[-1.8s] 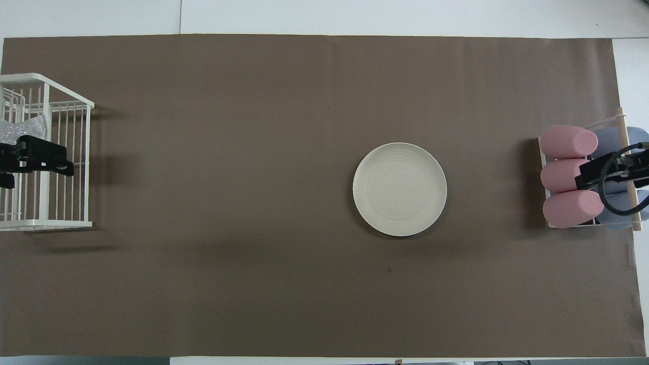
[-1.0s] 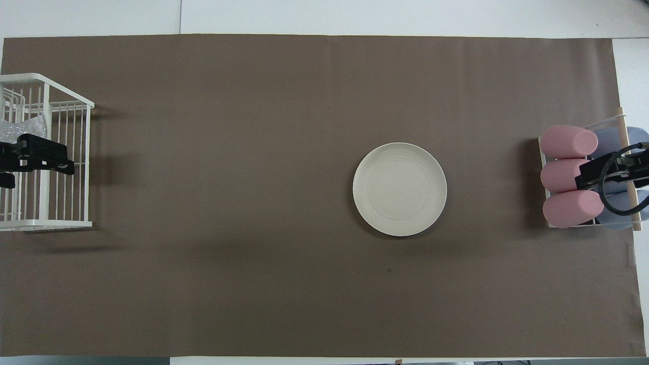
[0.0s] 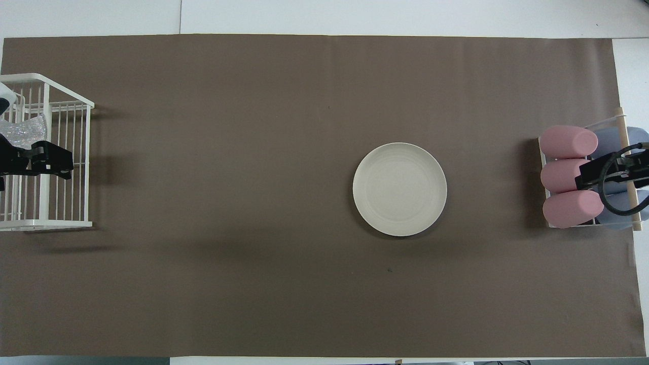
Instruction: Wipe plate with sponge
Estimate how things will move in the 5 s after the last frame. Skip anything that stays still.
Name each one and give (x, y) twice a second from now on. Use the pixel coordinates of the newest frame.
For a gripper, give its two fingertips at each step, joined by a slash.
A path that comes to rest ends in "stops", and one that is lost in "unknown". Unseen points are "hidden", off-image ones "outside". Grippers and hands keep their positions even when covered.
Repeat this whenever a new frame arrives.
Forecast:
silver mesh sponge: (22, 132) hidden hidden hidden hidden hidden hidden hidden (65, 140) (127, 129) (170, 132)
robot's left gripper: (66, 172)/(3, 182) (77, 162)/(17, 160) (76, 149)/(23, 142) (65, 140)/(11, 133) (61, 137)/(13, 130) (42, 134)/(29, 132) (35, 131)/(32, 131) (7, 109)/(4, 109) (64, 124)/(62, 124) (110, 115)/(108, 116) (158, 119)/(157, 120)
robot's right gripper: (635, 184)/(579, 183) (584, 198)/(539, 160) (502, 205)/(479, 153) (409, 220)/(401, 166) (362, 210)/(356, 162) (358, 206)/(356, 156) (345, 215)/(343, 165) (343, 233)/(338, 182) stops

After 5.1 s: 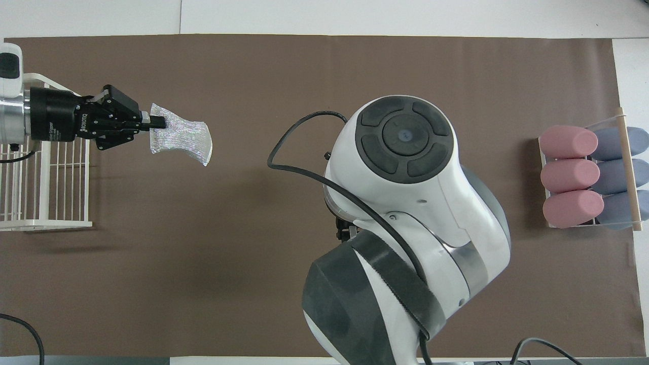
silver mesh sponge: (180, 135) (222, 182) (251, 200) (272, 210) (281, 214) (280, 213) (280, 213) (283, 213) (293, 212) (339, 200) (400, 172)
robot's left gripper: (166, 126)/(165, 127) (202, 173)/(202, 174) (240, 196)/(240, 197) (254, 203)/(254, 203) (262, 204)/(262, 205) (260, 203)/(261, 203) (261, 204)/(261, 204) (263, 206)/(263, 206) (254, 200)/(260, 209) (248, 199)/(257, 210) (248, 206)/(249, 214)
robot's right gripper: (343, 232)/(339, 181) (343, 232)/(339, 181) (339, 225)/(335, 174) (323, 222)/(318, 172) (305, 223)/(299, 175) (294, 242)/(287, 194) (293, 231)/(289, 202) (293, 218)/(292, 210) (304, 218)/(303, 212) (362, 200)/(360, 194) (412, 174)/(411, 169)

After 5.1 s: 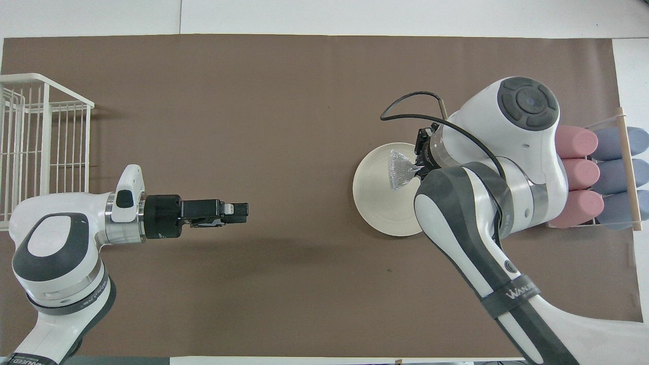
silver mesh sponge: (408, 168) (414, 174) (412, 185) (408, 187) (389, 184) (376, 190) (382, 188) (396, 186) (410, 184) (407, 184) (388, 187)
robot's left gripper: (246, 207)/(246, 214) (220, 194)/(203, 203) (180, 202)/(147, 207) (116, 208)/(66, 208) (78, 209)/(20, 212) (74, 208)/(16, 213) stops
robot's right gripper: (415, 173)/(414, 168) (422, 179)/(421, 175) (421, 187)/(420, 183) (416, 188)/(416, 184) (396, 185)/(396, 180) (380, 189)/(380, 184) (381, 190)/(381, 185) (404, 190)/(404, 185) (420, 188)/(420, 183) (419, 188)/(419, 183) (391, 191)/(391, 186)

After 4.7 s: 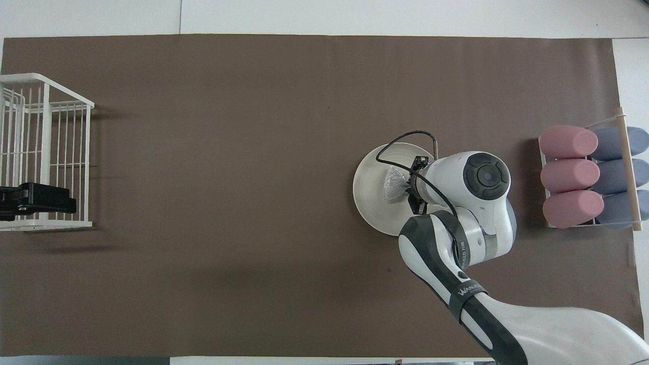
silver mesh sponge: (400, 184) (378, 189) (375, 185) (392, 183) (409, 182) (391, 186) (368, 189) (377, 191) (384, 194) (357, 206) (324, 214)
robot's left gripper: (69, 206)/(12, 214) (69, 206)/(12, 215) (70, 206)/(13, 215) (67, 204)/(15, 216) (71, 204)/(19, 215) (71, 204)/(19, 215) (71, 204)/(19, 215) (70, 204)/(19, 215) (72, 203)/(23, 216) (96, 191)/(74, 208) (146, 183)/(142, 199)
robot's right gripper: (407, 188)/(407, 184) (380, 190)/(381, 186) (383, 189)/(384, 184) (411, 187)/(411, 182) (422, 188)/(422, 184) (401, 188)/(402, 184) (378, 192)/(379, 188) (380, 198)/(380, 194) (400, 203)/(400, 198) (372, 209)/(372, 203) (333, 227)/(333, 220)

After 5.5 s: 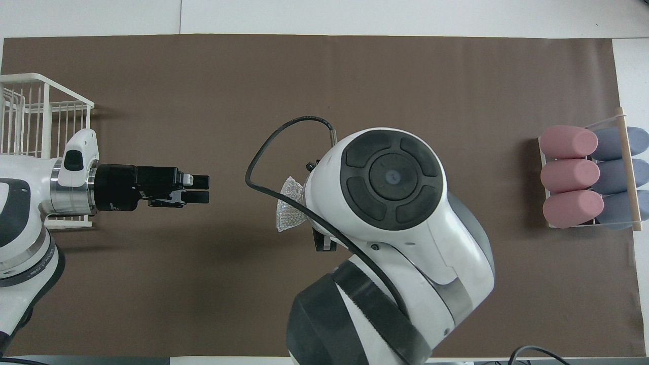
silver mesh sponge: (301, 205) (301, 200) (302, 199) (304, 197) (305, 197) (309, 198) (310, 198) (314, 198) (301, 203) (277, 209) (238, 207)
robot's left gripper: (196, 180)/(196, 194) (242, 184)/(242, 197) (268, 186)/(263, 198) (285, 192)/(278, 202) (289, 194)/(286, 198) (291, 197)/(291, 197) (291, 197)/(291, 197) (291, 197)/(291, 197) (285, 200)/(284, 201) (261, 206)/(260, 207) (231, 203)/(229, 203)
robot's right gripper: (321, 214)/(321, 208) (315, 206)/(315, 200) (314, 205)/(314, 199) (316, 203)/(317, 197) (318, 202)/(318, 196) (320, 201)/(320, 195) (320, 201)/(321, 194) (338, 220)/(340, 180) (439, 211)/(435, 159) (563, 193)/(538, 145) (616, 192)/(572, 155)

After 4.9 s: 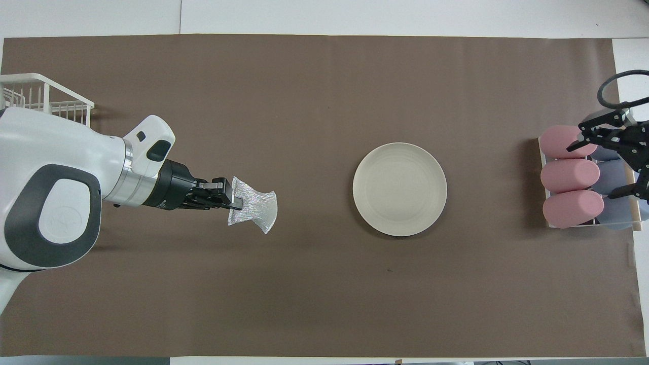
silver mesh sponge: (253, 206) (199, 212) (111, 208) hidden hidden hidden hidden hidden hidden hidden hidden
robot's left gripper: (240, 203)/(239, 203) (192, 208)/(190, 208) (116, 200)/(114, 200) (36, 180)/(33, 180) outside (1, 134)/outside (22, 136)/(19, 135) (28, 136)/(24, 135) (52, 139)/(6, 131) (78, 135)/(24, 134) (90, 110)/(37, 125)
robot's right gripper: (611, 190)/(572, 148) (614, 183)/(563, 166) (617, 204)/(564, 189) (633, 200)/(577, 190) (641, 196)/(582, 192) (642, 193)/(583, 189) (642, 186)/(586, 185) (639, 188)/(583, 188) (638, 188)/(583, 188) (647, 190)/(592, 188) (645, 189)/(589, 188)

